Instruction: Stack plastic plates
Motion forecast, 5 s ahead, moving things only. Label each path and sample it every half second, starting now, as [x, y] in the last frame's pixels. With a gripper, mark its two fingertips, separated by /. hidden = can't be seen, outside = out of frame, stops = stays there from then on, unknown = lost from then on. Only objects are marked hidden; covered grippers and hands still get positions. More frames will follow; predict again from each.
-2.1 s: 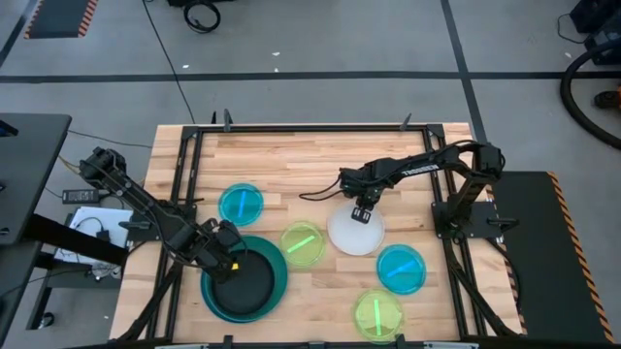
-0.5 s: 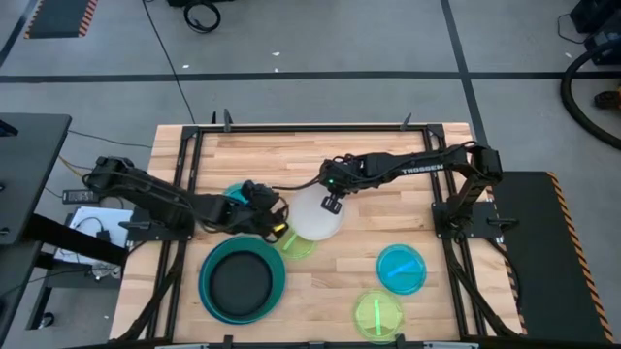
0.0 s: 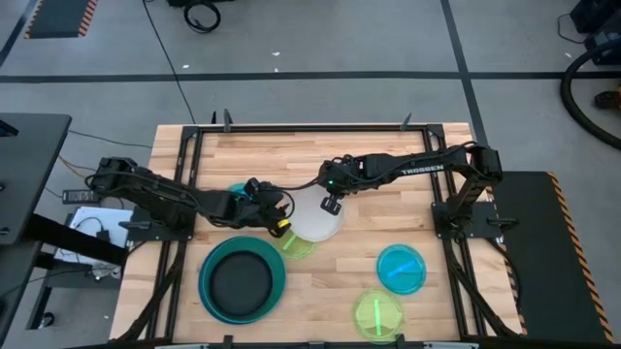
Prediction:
white plate: [314, 214] [310, 213] [304, 210] [299, 219] [294, 227] [292, 229] [289, 240] [264, 265] [244, 278] [237, 282] [232, 286]
robot's left gripper: [282, 194]/[290, 204] [284, 195]/[290, 203] [284, 197]/[288, 201] [284, 199]/[285, 201] [282, 206]/[283, 208] [270, 210]/[272, 212] [271, 216]/[272, 218] [251, 241]/[252, 244] [229, 253]/[230, 256] [228, 259]/[229, 262] [227, 258]/[227, 261]
robot's right gripper: [328, 188]/[329, 187] [323, 187]/[323, 187] [318, 186]/[319, 185] [316, 187]/[317, 184] [316, 193]/[320, 182] [325, 190]/[331, 176] [332, 196]/[338, 183] [324, 212]/[328, 198] [303, 242]/[304, 227] [298, 244]/[299, 229] [298, 244]/[299, 229]

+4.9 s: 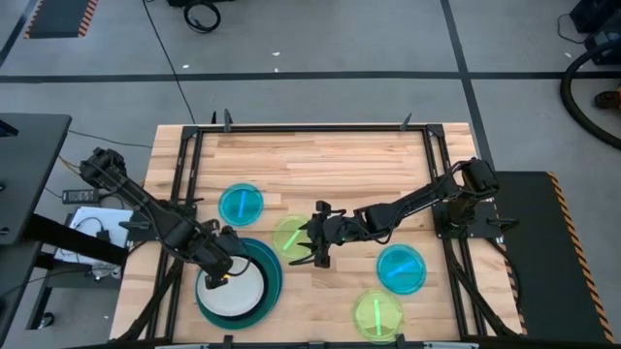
translucent blue plate: [241, 205] [241, 205] [241, 205] [241, 205] [241, 205] [241, 205] [241, 204] [241, 203] [244, 208] [248, 216] [249, 243]
robot's left gripper: [226, 259]/[227, 262] [229, 262]/[229, 264] [228, 256]/[229, 264] [235, 234]/[237, 244] [242, 219]/[244, 229] [246, 221]/[248, 231] [242, 220]/[243, 228] [243, 224]/[243, 224] [247, 222]/[247, 222] [249, 237]/[249, 237] [241, 266]/[241, 266]

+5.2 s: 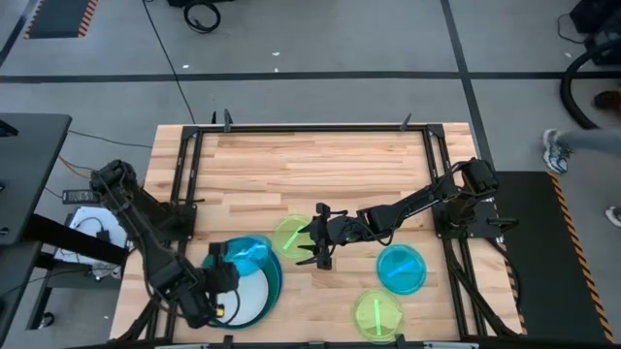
translucent blue plate: [247, 256] [239, 277] [236, 281] [234, 285] stops
robot's left gripper: [239, 279]/[239, 279] [229, 299]/[229, 299] [227, 305]/[227, 305] [230, 303]/[230, 308] [247, 289]/[248, 300] [264, 272]/[264, 281] [280, 259]/[279, 268] [288, 258]/[286, 267] [288, 255]/[286, 263] [286, 259]/[286, 261] [284, 257]/[284, 258]
robot's right gripper: [298, 247]/[298, 232] [298, 247]/[299, 232] [298, 247]/[299, 232] [299, 247]/[299, 233] [298, 248]/[299, 234] [300, 249]/[300, 234] [308, 242]/[310, 229] [315, 239]/[319, 225] stops

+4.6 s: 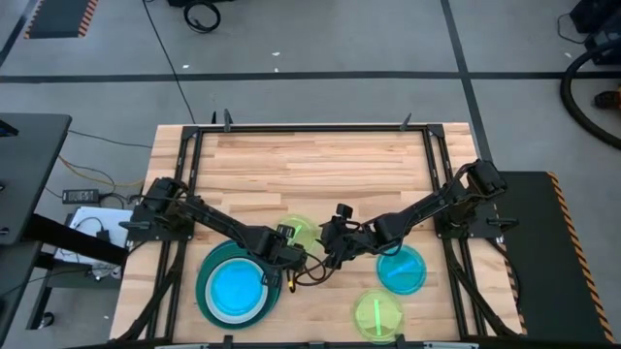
translucent green plate: [296, 238] [284, 243] [272, 249] [260, 256] [247, 266] [238, 279] [236, 283] stops
robot's left gripper: [286, 260]/[286, 260] [283, 256]/[283, 256] [271, 256]/[271, 256] [260, 270]/[260, 270] [247, 285]/[247, 285] [240, 305]/[240, 305] [237, 311]/[237, 311] [237, 307]/[237, 308] [250, 297]/[251, 309] [297, 275]/[294, 284] [315, 276]/[311, 285]
robot's right gripper: [317, 239]/[320, 226] [317, 239]/[320, 226] [317, 239]/[321, 226] [316, 239]/[320, 226] [315, 236]/[319, 223] [315, 241]/[318, 228] [318, 244]/[320, 231] [317, 244]/[319, 231] [316, 246]/[318, 233] [348, 249]/[348, 236] [393, 254]/[392, 242]

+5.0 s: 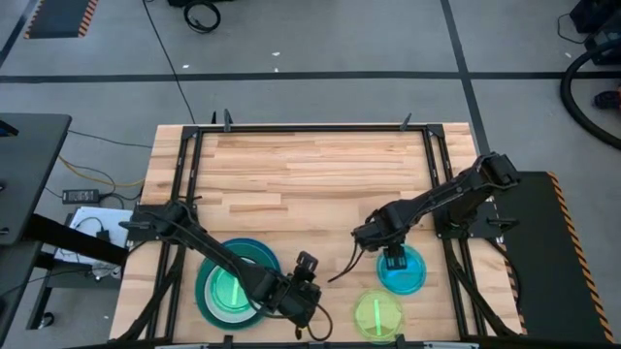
translucent blue plate: [401, 269] [401, 269] [402, 267] [397, 267] [382, 262] [366, 255] [354, 253] [351, 254] [348, 255] [348, 254] [344, 251]
robot's left gripper: [315, 276]/[311, 285] [310, 274]/[307, 283] [307, 268]/[305, 278] [308, 269]/[306, 279] [311, 278]/[308, 287] [322, 272]/[317, 280] [333, 263]/[328, 270] [331, 262]/[325, 267] stops
robot's right gripper: [393, 254]/[392, 242] [395, 249]/[394, 240] [401, 249]/[400, 244] [398, 246]/[398, 245] [394, 237]/[394, 237] [376, 234]/[376, 234] [369, 233]/[369, 233] [364, 234]/[364, 234] [363, 235]/[363, 235] [363, 235]/[363, 235] [359, 233]/[362, 229]

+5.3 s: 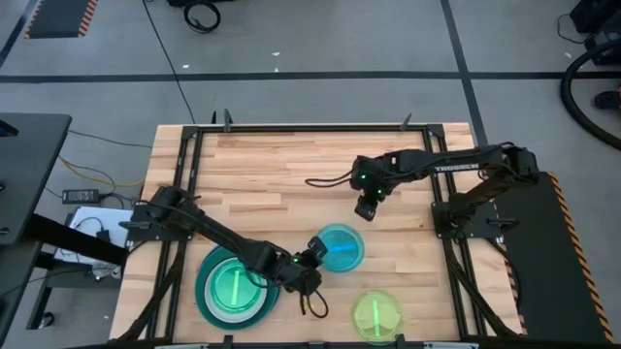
translucent blue plate: [339, 248] [295, 253] [261, 268] [239, 279] [235, 284] stops
robot's left gripper: [321, 263]/[321, 264] [286, 275]/[286, 276] [254, 287]/[254, 288] [238, 301]/[238, 302] [231, 308]/[231, 308] [230, 309]/[230, 311] [231, 306]/[232, 318] [260, 304]/[260, 317] [268, 295]/[269, 307] stops
robot's right gripper: [359, 212]/[362, 206] [348, 202]/[351, 194] [349, 202]/[353, 195] [344, 218]/[349, 211] [346, 229]/[350, 222] [346, 230]/[350, 223] [346, 231]/[350, 224] [360, 262]/[362, 254] [373, 290]/[375, 282] [380, 294]/[382, 288] [383, 295]/[385, 290]

